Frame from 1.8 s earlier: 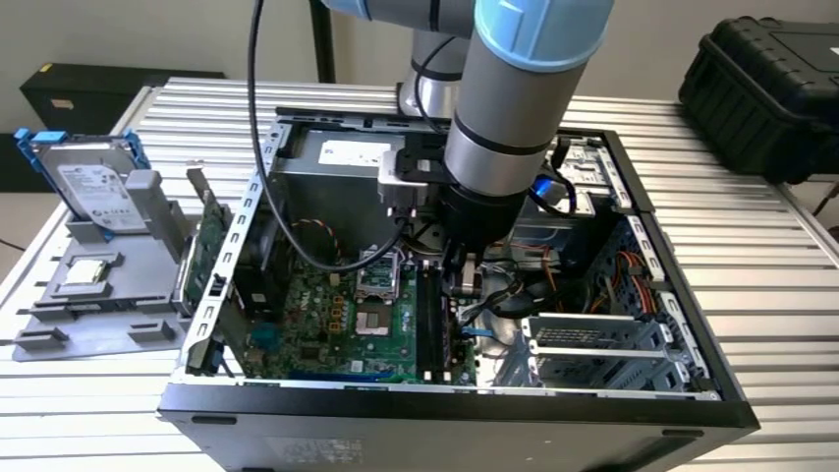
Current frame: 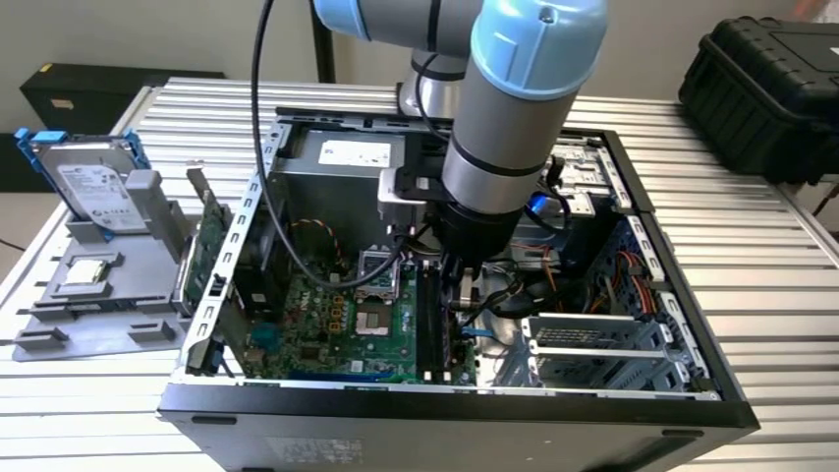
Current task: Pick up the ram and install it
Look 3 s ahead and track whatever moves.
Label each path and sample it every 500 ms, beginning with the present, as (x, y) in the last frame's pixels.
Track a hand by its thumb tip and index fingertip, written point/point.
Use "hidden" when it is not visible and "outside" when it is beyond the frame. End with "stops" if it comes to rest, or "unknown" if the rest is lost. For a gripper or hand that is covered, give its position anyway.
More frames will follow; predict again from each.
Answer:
human hand: outside outside outside outside (241, 17)/(224, 17) (197, 64)/(187, 75) outside

